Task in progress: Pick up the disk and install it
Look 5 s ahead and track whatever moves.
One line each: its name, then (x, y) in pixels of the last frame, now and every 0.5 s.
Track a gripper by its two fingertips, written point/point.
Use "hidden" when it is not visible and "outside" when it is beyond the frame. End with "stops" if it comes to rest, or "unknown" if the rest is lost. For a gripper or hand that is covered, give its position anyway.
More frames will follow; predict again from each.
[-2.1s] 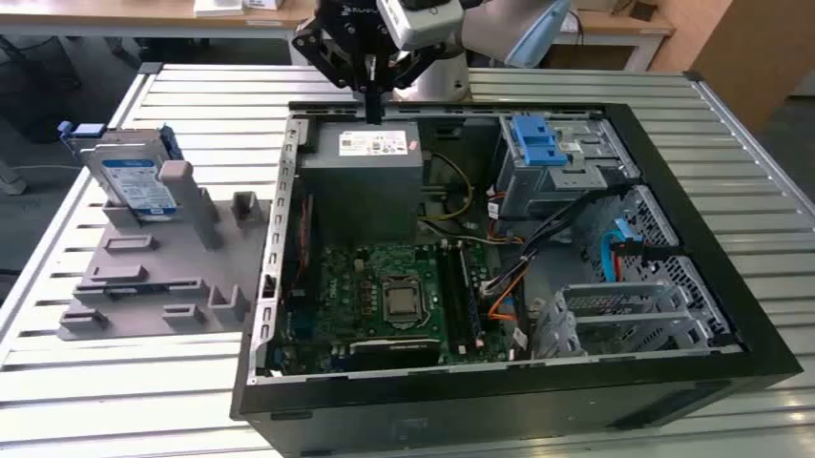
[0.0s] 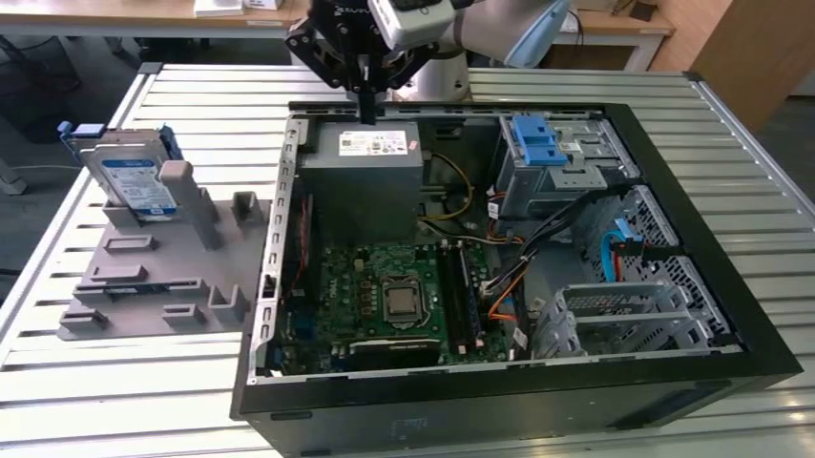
gripper: (370, 122)/(369, 122) (366, 122)/(365, 122) (363, 123)/(363, 123) (361, 123)/(360, 123) (359, 123)/(358, 123) (358, 123)/(357, 123) (356, 124)/(356, 124) stops

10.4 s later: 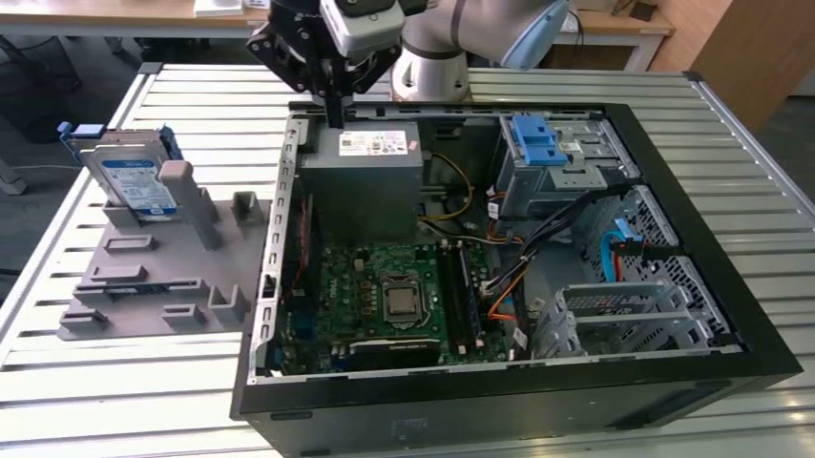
gripper: (339, 126)/(339, 126) (338, 127)/(337, 127) (337, 127)/(336, 127) (332, 128)/(331, 128) (321, 130)/(320, 130) (317, 130)/(316, 130) (313, 129)/(312, 129) (307, 128)/(306, 128) stops

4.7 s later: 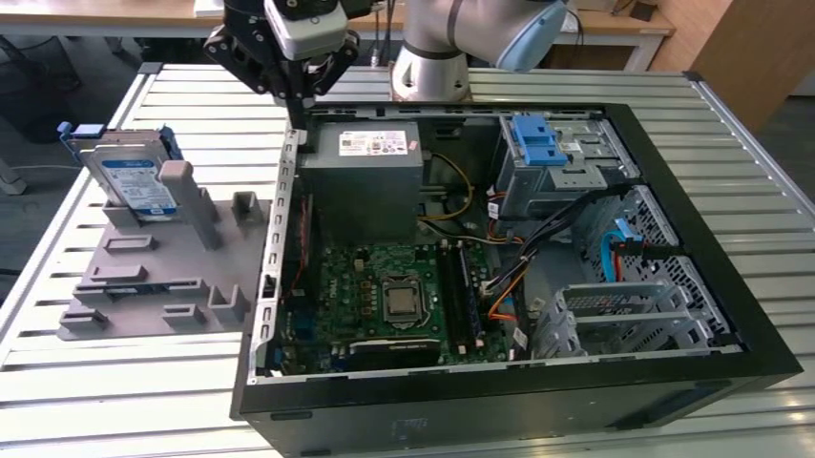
gripper: (303, 128)/(303, 128) (299, 126)/(299, 126) (294, 123)/(294, 123) (286, 123)/(286, 123) (278, 123)/(278, 123) (270, 123)/(270, 123) (269, 123)/(269, 123) (269, 124)/(268, 124) (266, 124)/(266, 124) (260, 125)/(259, 125) (259, 125)/(259, 125)

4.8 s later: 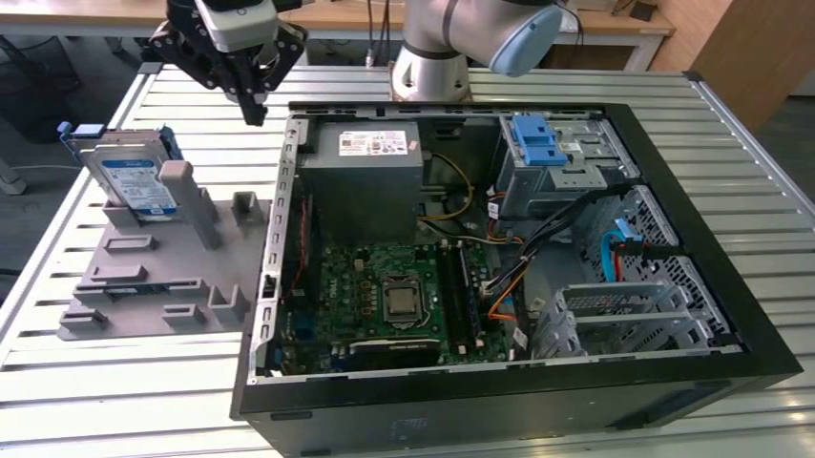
gripper: (259, 125)/(259, 125) (259, 125)/(258, 125) (257, 125)/(256, 125) (253, 125)/(253, 125) (250, 125)/(250, 125) (247, 125)/(247, 125) (244, 125)/(244, 125) (242, 125)/(241, 125) (239, 125)/(238, 125) stops

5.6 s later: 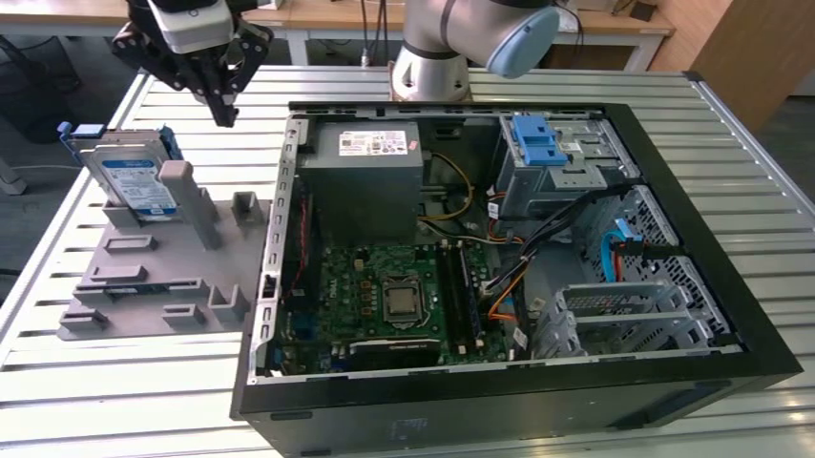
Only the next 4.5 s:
gripper: (230, 126)/(229, 126) (227, 126)/(227, 126) (226, 126)/(226, 126) (223, 126)/(222, 126) (219, 126)/(219, 126) (216, 126)/(215, 126) (210, 126)/(210, 126) (204, 126)/(204, 126) (198, 124)/(198, 124) (188, 122)/(188, 122)

